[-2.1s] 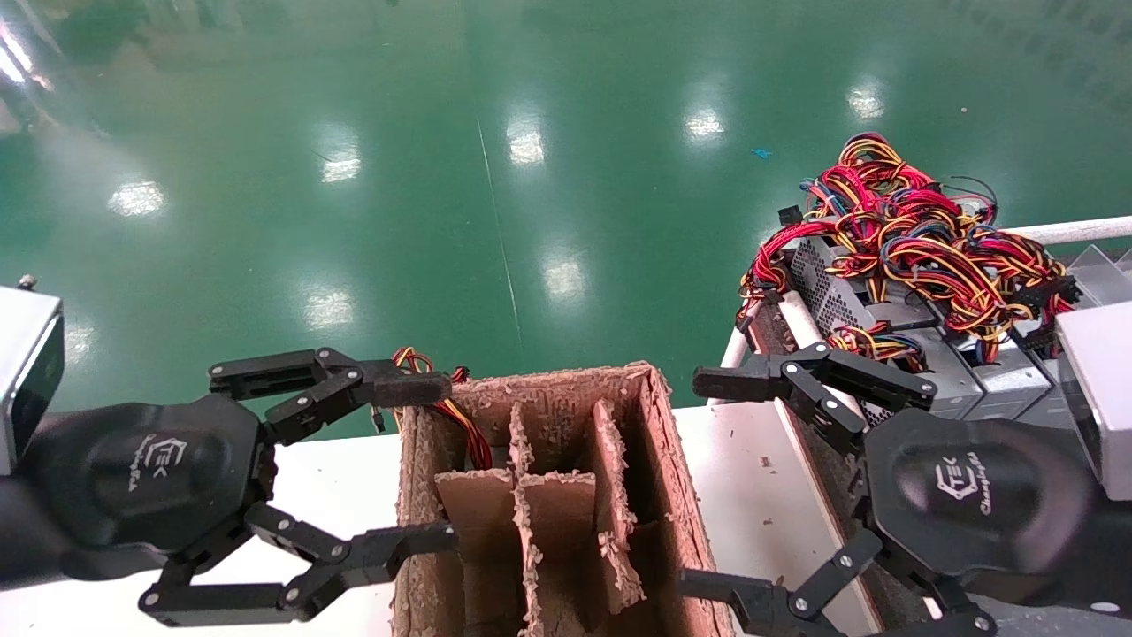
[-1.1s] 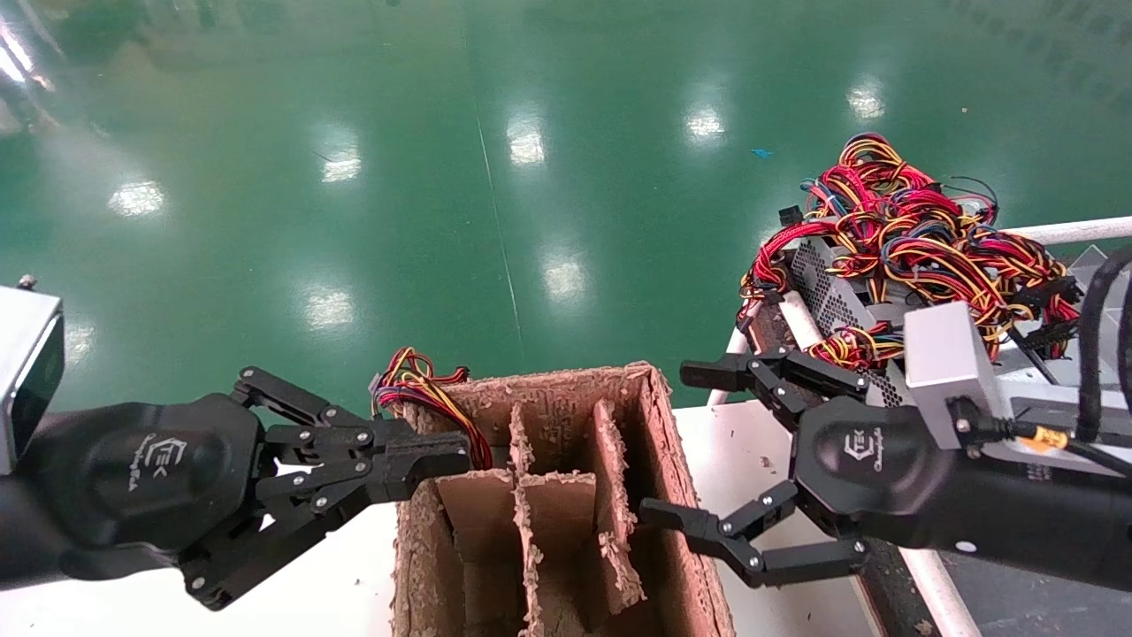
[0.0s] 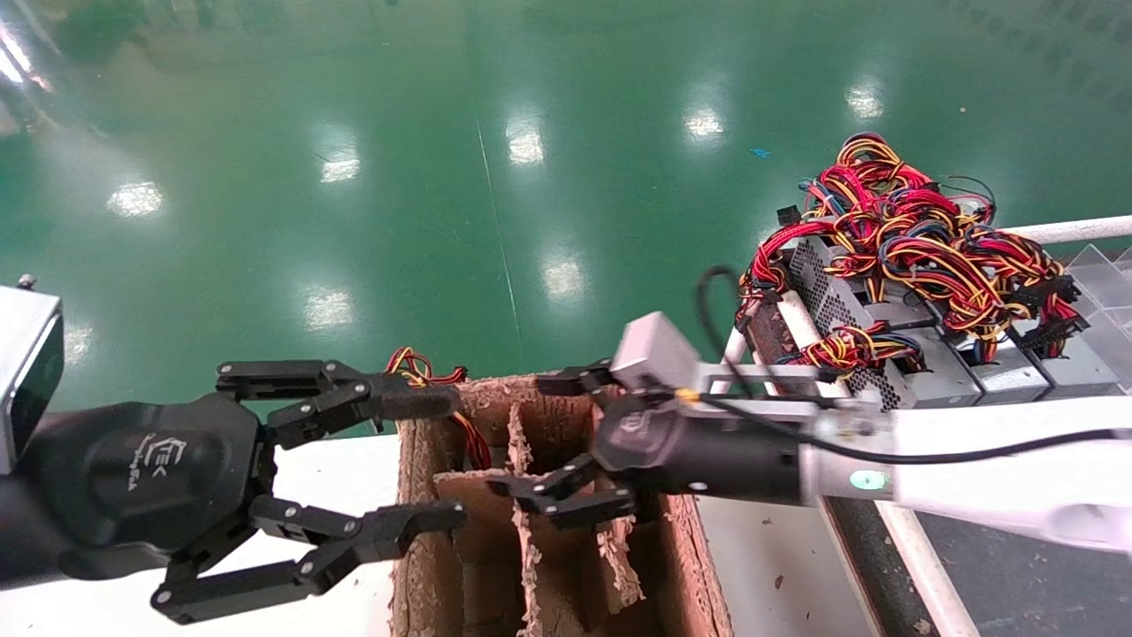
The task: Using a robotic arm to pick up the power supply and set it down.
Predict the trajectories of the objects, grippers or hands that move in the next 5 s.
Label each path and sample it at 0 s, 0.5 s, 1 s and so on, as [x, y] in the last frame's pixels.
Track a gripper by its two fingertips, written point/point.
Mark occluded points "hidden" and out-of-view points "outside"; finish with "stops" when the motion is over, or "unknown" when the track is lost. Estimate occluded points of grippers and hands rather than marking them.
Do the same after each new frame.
grey power supply with coloured cables: [485, 501] [485, 501] [485, 501] [485, 501] [485, 501] [485, 501] [480, 484] [474, 439] [510, 375] [637, 291] [762, 217]
cardboard box with dividers: [554, 517] [554, 517] [554, 517] [554, 517] [554, 517] [552, 517] [544, 513] [530, 505] [525, 499] stops
robot's left gripper: [464, 495]/[463, 419] [445, 540]/[447, 386] [430, 564]/[435, 372] stops
robot's right gripper: [478, 486]/[517, 408] [408, 462]/[453, 391] [390, 448]/[439, 382] [373, 438]/[426, 377] [375, 429]/[419, 382] [380, 416]/[403, 392] [381, 391]/[389, 383] [396, 311]/[402, 304] [485, 203]/[491, 196] [662, 18]/[670, 10] outside

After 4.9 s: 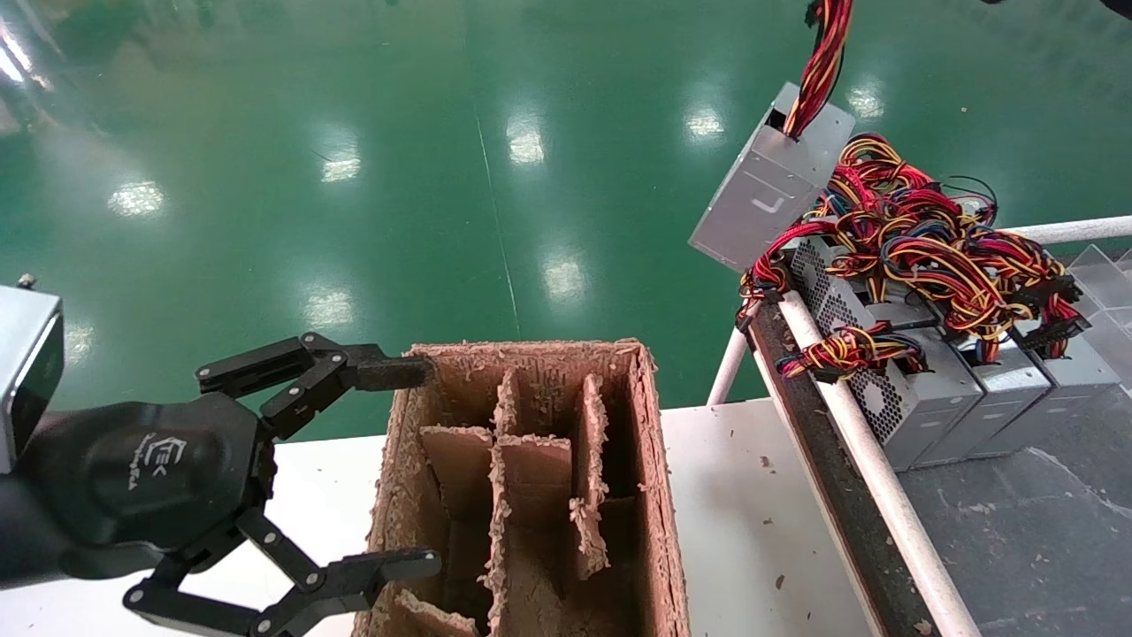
grey power supply with coloured cables: [771, 182] [725, 357] [699, 317] [706, 338] [866, 340] [947, 386] [997, 443] [1034, 476] [1001, 483] [979, 466] [968, 473]
robot's right gripper: outside [775, 62]/[780, 55] [765, 82]/[769, 75] [796, 35]/[801, 27] [1000, 18]/[1004, 8] outside outside outside outside [1079, 287]/[1083, 279] [1061, 296]/[1065, 288]

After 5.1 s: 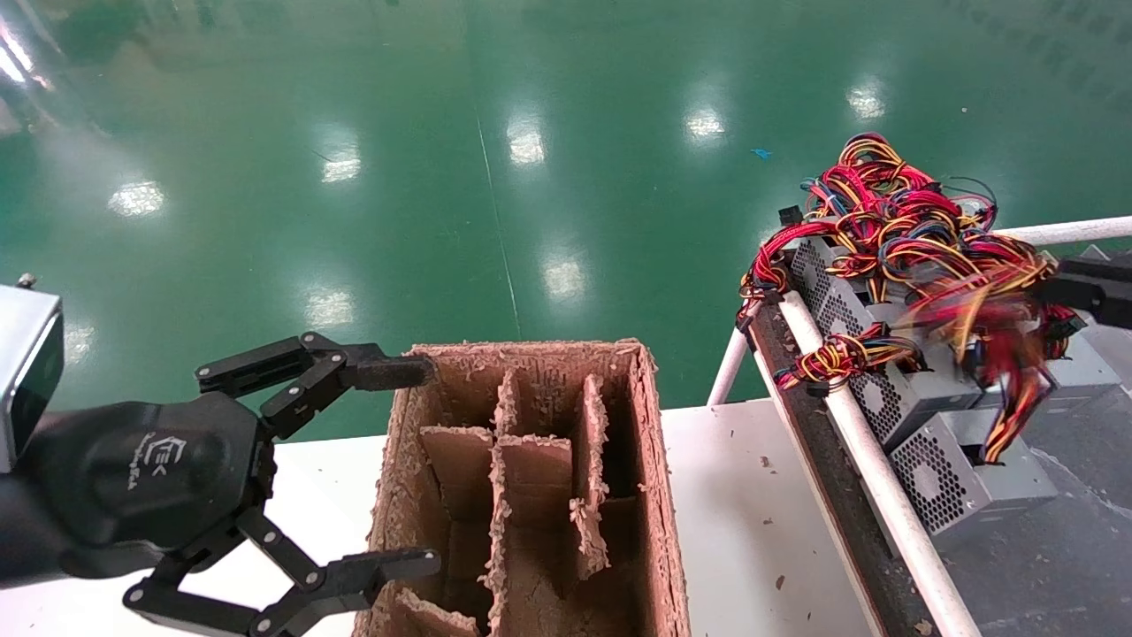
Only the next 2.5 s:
robot's right gripper: [1060, 300]/[1065, 292] [1052, 289]/[1063, 266] [934, 343]/[950, 282] [833, 419]/[844, 322] [749, 498]/[757, 370] [687, 576]/[696, 417]

